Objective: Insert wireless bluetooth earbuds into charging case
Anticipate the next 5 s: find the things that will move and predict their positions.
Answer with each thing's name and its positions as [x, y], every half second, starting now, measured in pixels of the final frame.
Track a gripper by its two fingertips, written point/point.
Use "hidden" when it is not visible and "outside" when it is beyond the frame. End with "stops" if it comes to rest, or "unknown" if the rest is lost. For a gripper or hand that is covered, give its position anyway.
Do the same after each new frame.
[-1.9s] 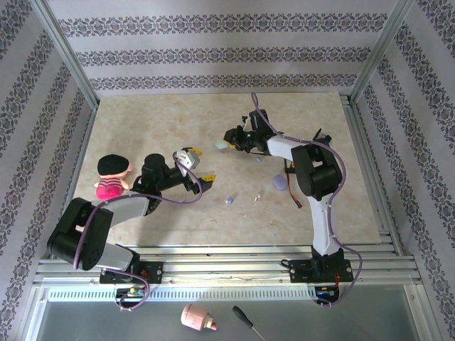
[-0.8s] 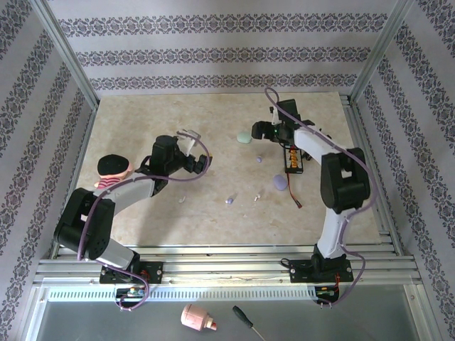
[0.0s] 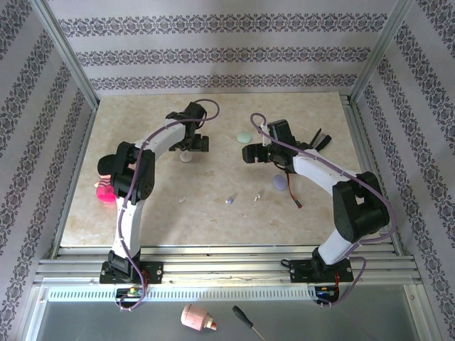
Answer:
white earbud charging case: [186, 156] [186, 156] [187, 156] [195, 151] [203, 149] [210, 149] [217, 148] [226, 147] [235, 146] [224, 159] [223, 161]
robot's left gripper: [179, 147]/[202, 147] [180, 153]/[194, 151] [183, 155]/[193, 154] [192, 152]/[201, 148] [208, 154]/[212, 146] [217, 150]/[220, 142] [215, 151]/[221, 139] [197, 138]/[213, 126] [209, 148]/[222, 167] [225, 155]/[226, 172] [225, 164]/[225, 170]
robot's right gripper: [245, 151]/[265, 148] [246, 152]/[265, 149] [246, 153]/[266, 150] [236, 156]/[252, 151] [219, 153]/[232, 149] [212, 151]/[219, 148] [214, 149]/[217, 148] [223, 150]/[225, 149] [234, 152]/[235, 150] [227, 165]/[227, 163] [226, 167]/[226, 165]

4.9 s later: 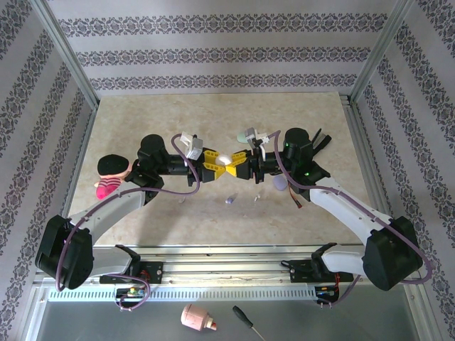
white earbud charging case: [223, 160] [223, 163] [222, 167] stops
robot's left gripper: [225, 162]/[225, 170] [225, 165]/[225, 170] [223, 172]/[223, 176] stops
robot's right gripper: [226, 167]/[226, 164] [226, 171]/[226, 162] [227, 153]/[231, 143] [245, 143]/[259, 130] [265, 168]/[284, 168] [252, 183]/[271, 183] [250, 191]/[265, 192] [256, 193]/[262, 194] [257, 194]/[262, 194] [253, 191]/[260, 191] [254, 195]/[263, 195]

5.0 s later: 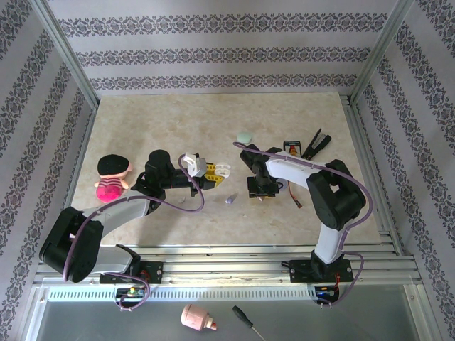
white earbud charging case: [223, 170] [222, 171] [219, 175] [218, 177] [219, 177] [219, 177] [220, 175] [220, 169] [218, 157] stops
robot's left gripper: [223, 173]/[223, 177] [223, 172]/[223, 177] [218, 177]/[219, 182] [219, 179]/[219, 183] [219, 179]/[220, 184] [219, 179]/[220, 184] [220, 176]/[221, 181] [220, 171]/[221, 175] [218, 160]/[220, 164] stops
robot's right gripper: [254, 195]/[263, 195] [253, 195]/[263, 194] [253, 195]/[261, 192] [254, 197]/[261, 193] [254, 196]/[260, 193] [254, 196]/[258, 194] [249, 173]/[253, 172] [250, 156]/[253, 156] [234, 147]/[237, 146] [220, 150]/[223, 150] [218, 150]/[220, 149]

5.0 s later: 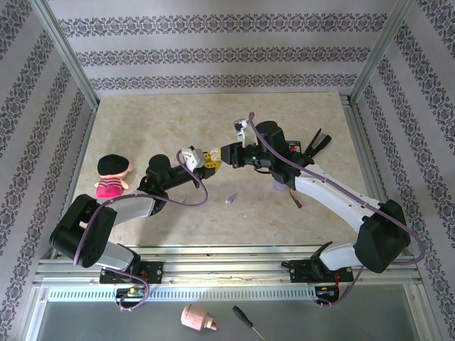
white earbud charging case: [217, 154] [215, 153] [215, 153] [215, 152] [207, 149] [188, 143] [170, 138] [158, 135] [152, 134] [153, 138] [156, 140]
white earbud: hidden hidden hidden hidden [207, 151] [188, 145] [170, 139] [158, 137] [152, 136] [153, 140] [156, 142]
robot's left gripper: [218, 157]/[220, 161] [217, 157]/[220, 160] [216, 155]/[219, 158] [216, 154]/[219, 158] [216, 155]/[219, 158] [208, 152]/[210, 155] [170, 139]/[173, 140] [156, 135]/[160, 136] [154, 137]/[158, 138] [155, 139]/[158, 141] [157, 143]/[161, 144]
robot's right gripper: [218, 150]/[220, 149] [216, 149]/[219, 148] [217, 148]/[221, 147] [216, 150]/[229, 148] [217, 147]/[232, 147] [217, 150]/[231, 148] [196, 191]/[207, 174] [187, 210]/[183, 194] [181, 207]/[177, 197] [180, 201]/[179, 197] [184, 200]/[183, 197]

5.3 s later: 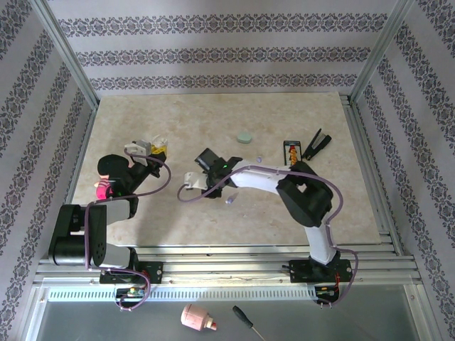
white earbud charging case: [159, 141] [171, 145] [173, 144] [172, 145] [171, 146] [173, 146] [177, 147] [183, 149] [204, 154] [213, 158] [214, 158]
white earbud: [159, 143] [171, 147] [173, 146] [172, 147] [171, 148] [173, 148] [176, 150] [182, 151] [203, 157] [212, 161] [212, 161]
white earbud: hidden hidden [257, 203] [256, 203] [255, 202] hidden hidden hidden hidden [214, 156] [214, 156]
robot's left gripper: [162, 144]/[165, 146] [173, 148]/[176, 150] [174, 147]/[177, 149] [173, 148]/[176, 150] [173, 148]/[176, 151] [173, 149]/[176, 151] [173, 149]/[176, 151] [184, 152]/[187, 155] [206, 158]/[208, 161] [216, 162]/[217, 165] [217, 163]/[218, 167]
robot's right gripper: [203, 189]/[203, 186] [239, 190]/[242, 187] [250, 201]/[255, 198] [246, 199]/[257, 192] [250, 201]/[256, 195] [251, 202]/[256, 197] [251, 201]/[254, 199] [243, 177]/[246, 175] [226, 156]/[228, 154] [212, 155]/[214, 152] [210, 156]/[212, 154]

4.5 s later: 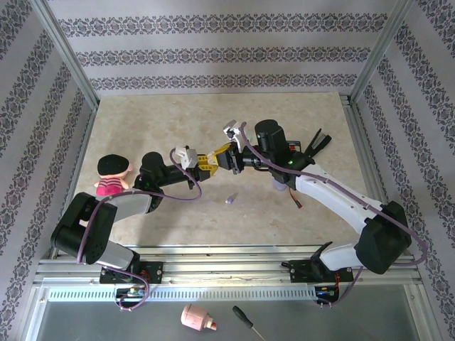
robot's right gripper: [212, 155]/[214, 152] [210, 156]/[212, 154] [212, 156]/[214, 153] [214, 156]/[216, 154] [215, 158]/[217, 156] [216, 158]/[218, 156] [217, 157]/[219, 156] [218, 157]/[220, 156] [217, 159]/[219, 157] [215, 161]/[217, 160] [216, 163]/[218, 162]

